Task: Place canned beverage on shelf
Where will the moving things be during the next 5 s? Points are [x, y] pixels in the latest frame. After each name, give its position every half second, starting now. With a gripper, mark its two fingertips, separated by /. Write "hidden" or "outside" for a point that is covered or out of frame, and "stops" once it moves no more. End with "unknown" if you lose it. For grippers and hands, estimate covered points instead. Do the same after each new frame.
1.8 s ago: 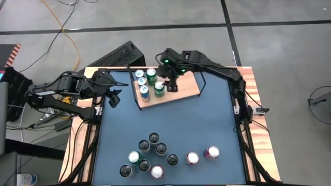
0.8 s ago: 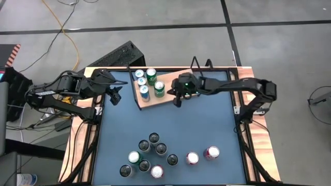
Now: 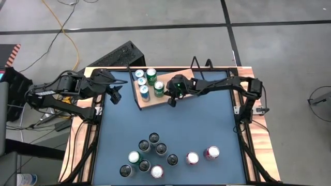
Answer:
green soda can: [159, 89] [156, 87] [156, 87] [155, 86] stops
robot's left gripper: [118, 80]/[123, 86] [118, 80]/[122, 85] [118, 79]/[122, 85] [117, 79]/[122, 84] [117, 78]/[122, 84] [117, 79]/[122, 84] [117, 79]/[122, 85] [117, 79]/[122, 84] [117, 78]/[122, 84] [118, 82]/[123, 88] [123, 118]/[123, 125]
robot's right gripper: [164, 93]/[164, 93] [163, 87]/[163, 87] [161, 92]/[161, 92] [160, 87]/[160, 87] [159, 92]/[159, 92] [154, 92]/[154, 92] [158, 94]/[158, 94] [158, 88]/[158, 88] [158, 86]/[158, 86] [167, 92]/[167, 92] [178, 100]/[179, 95]

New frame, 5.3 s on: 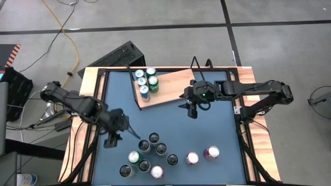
robot's left gripper: [123, 133]/[122, 140] [131, 149]/[132, 157] [134, 155]/[134, 163] [133, 151]/[134, 162] [135, 154]/[136, 167] [134, 153]/[134, 166] [134, 153]/[133, 166] [133, 155]/[134, 167] [135, 151]/[137, 163] [136, 153]/[137, 165] [133, 150]/[134, 162]
robot's right gripper: [179, 106]/[180, 97] [185, 109]/[184, 99] [185, 108]/[184, 99] [181, 107]/[181, 97] stops

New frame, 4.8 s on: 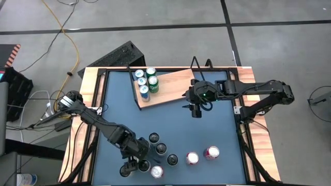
robot's left gripper: [131, 155]/[133, 166] [137, 143]/[135, 155] [137, 142]/[134, 157] [135, 146]/[135, 162] [136, 151]/[138, 167] [136, 153]/[138, 169] [136, 151]/[138, 167] [137, 152]/[139, 168] [135, 153]/[138, 169] stops

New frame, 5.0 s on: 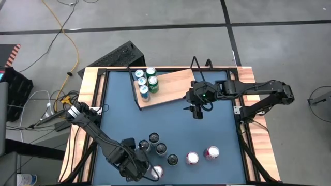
green soda can: hidden hidden hidden hidden hidden hidden hidden hidden [148, 109] [157, 100] [157, 96]
robot's left gripper: [134, 153]/[136, 169] [133, 154]/[135, 169] [137, 154]/[139, 169] [134, 154]/[135, 169] [135, 156]/[136, 167] [132, 152]/[134, 163] [124, 139]/[126, 149] [128, 112]/[132, 121] [142, 102]/[145, 111] [156, 92]/[157, 101] [156, 90]/[157, 98]

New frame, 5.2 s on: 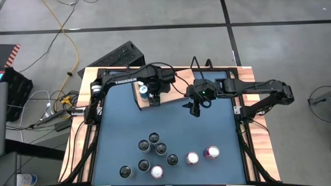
robot's left gripper: [155, 92]/[155, 100] [156, 91]/[157, 99] [156, 89]/[157, 99] [156, 87]/[157, 97] [152, 82]/[153, 93] [138, 83]/[140, 89] [128, 87]/[128, 87] [126, 90]/[126, 90] [125, 93]/[125, 93] [130, 123]/[130, 123] [135, 144]/[135, 144]
robot's right gripper: [182, 105]/[184, 96] [182, 105]/[184, 96] [182, 105]/[184, 97] [182, 105]/[184, 97] [171, 103]/[173, 95] [160, 111]/[160, 111] [159, 106]/[159, 106] [158, 99]/[158, 99] [159, 100]/[159, 100] [173, 97]/[173, 97] [191, 107]/[191, 107]

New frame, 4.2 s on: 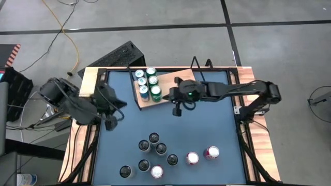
red soda can: [212, 153] [212, 153] [212, 153] [212, 153] [212, 153] [212, 153] hidden hidden hidden hidden [179, 91]
robot's left gripper: [127, 103]/[127, 103] [132, 135]/[132, 135] [136, 144]/[136, 144] [135, 136]/[135, 136] [131, 130]/[131, 130] [132, 128]/[132, 128] [132, 128]/[132, 128] [132, 128]/[132, 128] [130, 125]/[130, 125] [124, 117]/[124, 117] [118, 115]/[118, 115]
robot's right gripper: [163, 98]/[163, 98] [182, 99]/[182, 99] [203, 121]/[203, 119] [208, 143]/[206, 132] [211, 158]/[211, 147] [212, 156]/[213, 143] [212, 158]/[214, 145] [212, 154]/[214, 143] [208, 148]/[210, 138] [193, 114]/[195, 105] [176, 96]/[176, 87]

